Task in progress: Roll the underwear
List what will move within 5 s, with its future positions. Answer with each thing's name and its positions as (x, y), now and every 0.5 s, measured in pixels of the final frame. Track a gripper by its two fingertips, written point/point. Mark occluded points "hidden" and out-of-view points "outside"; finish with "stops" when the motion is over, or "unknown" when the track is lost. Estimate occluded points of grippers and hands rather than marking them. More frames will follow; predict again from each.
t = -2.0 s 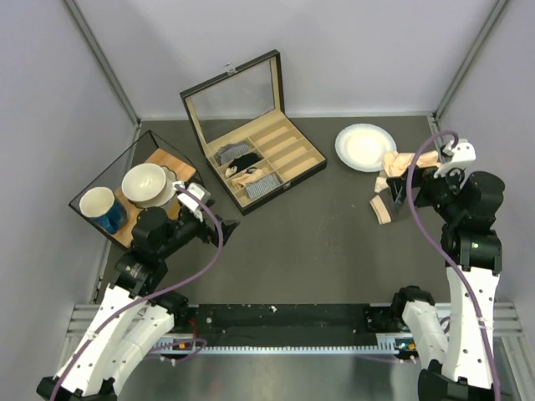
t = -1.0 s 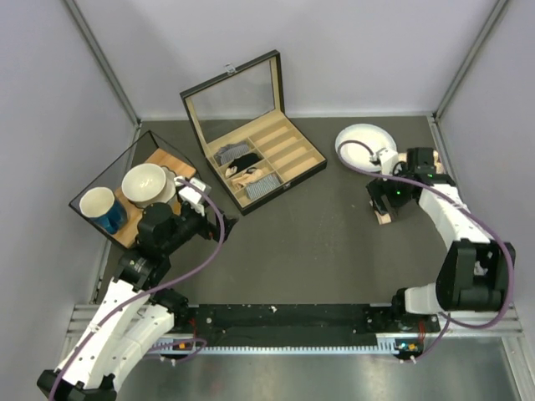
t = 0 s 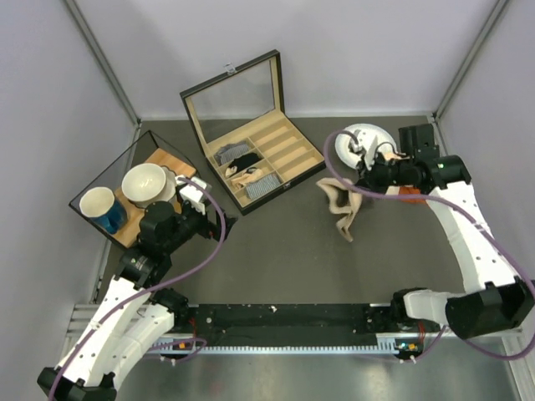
dark brown underwear with beige waistband: (344, 212) (323, 233) (329, 236) (330, 238) (342, 240) (349, 241) (347, 241) (342, 238) (325, 230) (327, 241) (336, 239)
robot's left gripper: (211, 201)/(236, 216) (215, 204)/(238, 219) (243, 218)/(257, 238) (246, 226)/(260, 244) (272, 219)/(287, 234) (311, 198)/(327, 209) (322, 207)/(323, 209) (308, 208)/(308, 208) (269, 211)/(269, 211) (317, 195)/(318, 196) (285, 158)/(297, 166)
robot's right gripper: (352, 188)/(352, 188) (334, 201)/(337, 198) (346, 227)/(356, 212) (351, 250)/(352, 248) (392, 236)/(392, 236) (394, 239)/(394, 239) (391, 239)/(391, 239) (385, 235)/(385, 235) (377, 226)/(377, 226) (374, 237)/(374, 236) (369, 234)/(377, 217)

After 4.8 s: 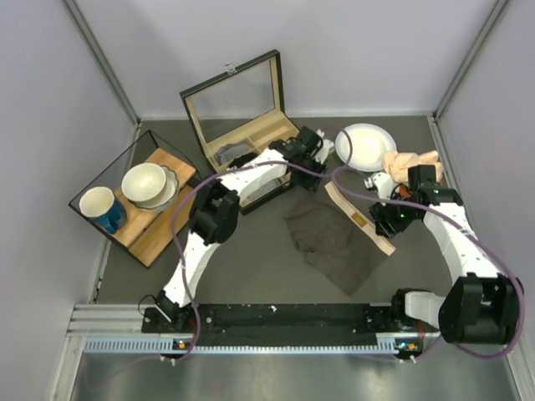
dark brown underwear with beige waistband: (338, 237) (334, 242) (331, 246) (329, 249) (329, 249) (329, 249) (329, 249) (329, 249) (329, 249) (323, 238) (320, 238)
robot's left gripper: (306, 185)/(314, 191) (240, 160)/(258, 172) (224, 198)/(242, 211) (224, 197)/(242, 211) (225, 198)/(243, 211) (230, 200)/(247, 214) (272, 207)/(282, 219) (289, 200)/(299, 210) (290, 207)/(291, 207) (285, 193)/(285, 193) (287, 206)/(287, 206)
robot's right gripper: (377, 232)/(387, 222) (353, 269)/(349, 256) (344, 277)/(343, 276) (313, 285)/(309, 279) (337, 202)/(339, 192) (344, 203)/(344, 202) (347, 207)/(347, 207) (346, 207)/(346, 207) (346, 207)/(346, 207) (345, 196)/(345, 196) (349, 207)/(349, 207)

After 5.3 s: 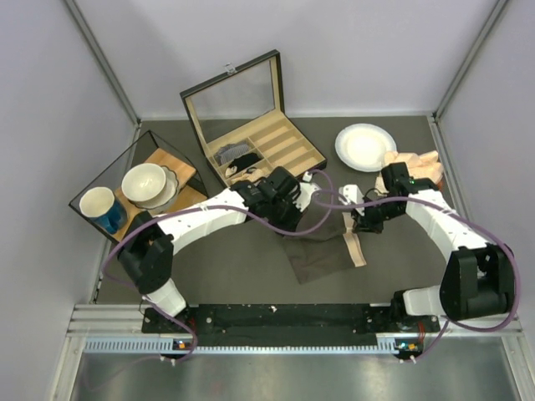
dark brown underwear with beige waistband: (322, 244) (322, 246) (321, 246) (321, 246) (321, 246) (320, 246) (320, 246) (320, 246) (320, 247) (319, 241) (318, 230)
robot's left gripper: (294, 235)/(294, 235) (295, 258)/(295, 258) (299, 267)/(300, 268) (295, 246)/(299, 251) (287, 236)/(288, 237) (263, 203)/(283, 220) (287, 255)/(290, 281) (302, 266)/(301, 286) (303, 274)/(303, 274) (300, 260)/(300, 260) (294, 239)/(294, 239)
robot's right gripper: (353, 230)/(353, 230) (356, 245)/(356, 245) (360, 257)/(360, 254) (354, 242)/(354, 241) (350, 232)/(350, 232) (352, 244)/(353, 221) (358, 274)/(352, 256) (356, 266)/(354, 260) (355, 262)/(354, 261) (356, 259)/(356, 258) (350, 235)/(350, 234)

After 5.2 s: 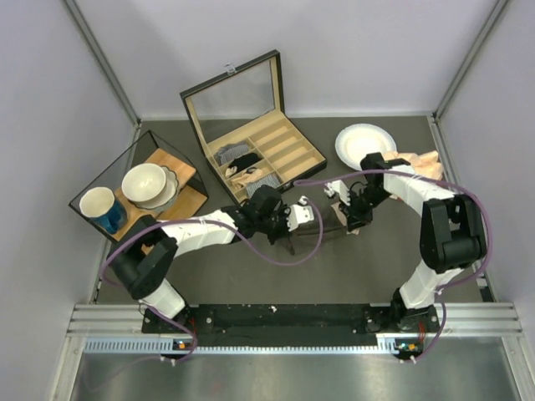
dark brown underwear with beige waistband: (317, 226) (314, 224) (319, 235) (319, 238) (316, 231) (313, 226) (313, 226) (314, 228) (314, 232) (316, 239) (319, 239)
robot's left gripper: (292, 234)/(292, 234) (289, 229)/(289, 229) (293, 253)/(293, 253) (291, 242)/(291, 242) (286, 227)/(286, 227) (278, 214)/(282, 218) (266, 200)/(275, 206) (263, 239)/(273, 243) (260, 240)/(270, 243) (276, 260)/(290, 258) (286, 239)/(296, 235)
robot's right gripper: (348, 230)/(348, 229) (343, 218)/(343, 217) (351, 253)/(351, 252) (346, 241)/(346, 240) (341, 226)/(341, 224) (341, 212)/(345, 207) (339, 207)/(345, 197) (338, 215)/(342, 207) (344, 230)/(345, 229) (350, 244)/(355, 239) (349, 229)/(354, 213)

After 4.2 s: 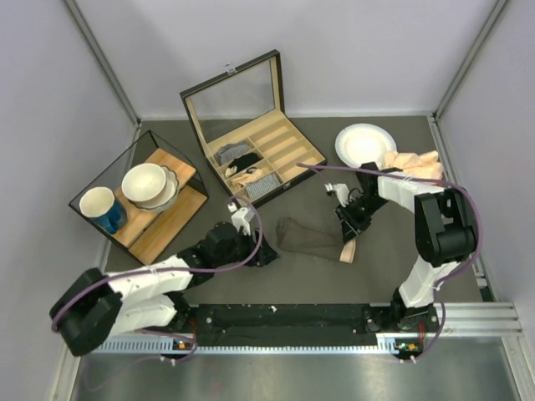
robot's left gripper: (268, 253)/(280, 255) (283, 251)/(296, 248) (284, 225)/(294, 222) (285, 219)/(297, 218) (255, 195)/(278, 199) (280, 256)/(290, 278) (305, 270)/(310, 298) (322, 259)/(329, 284) (331, 266)/(331, 266) (322, 258)/(322, 258) (316, 253)/(316, 253)
robot's right gripper: (344, 243)/(347, 240) (351, 233)/(357, 225) (351, 253)/(349, 222) (360, 273)/(346, 250) (358, 269)/(347, 254) (348, 258)/(347, 257) (336, 266)/(335, 265) (335, 267)/(334, 266) (335, 268)/(335, 266) (341, 236)/(339, 227) (340, 273)/(333, 259)

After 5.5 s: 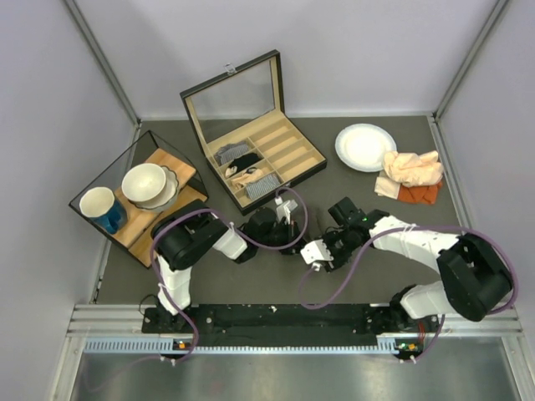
dark brown underwear with beige waistband: (311, 236) (311, 231) (318, 250) (326, 258) (328, 252) (327, 251) (325, 249) (324, 245) (326, 239) (328, 237) (329, 235)
robot's left gripper: (314, 250)/(314, 250) (283, 229)/(288, 232) (289, 262)/(292, 273) (322, 269)/(323, 283) (330, 273)/(330, 273) (328, 258)/(328, 259) (325, 254)/(325, 254) (306, 239)/(310, 242) (307, 250)/(308, 265) (323, 241)/(323, 256) (325, 243)/(325, 243)
robot's right gripper: (328, 264)/(321, 251) (319, 252)/(318, 248) (323, 273)/(321, 271) (329, 279)/(328, 278) (337, 271)/(336, 266) (357, 254)/(356, 240) (342, 276)/(332, 256) (329, 257)/(328, 254) (329, 242)/(328, 240) stops

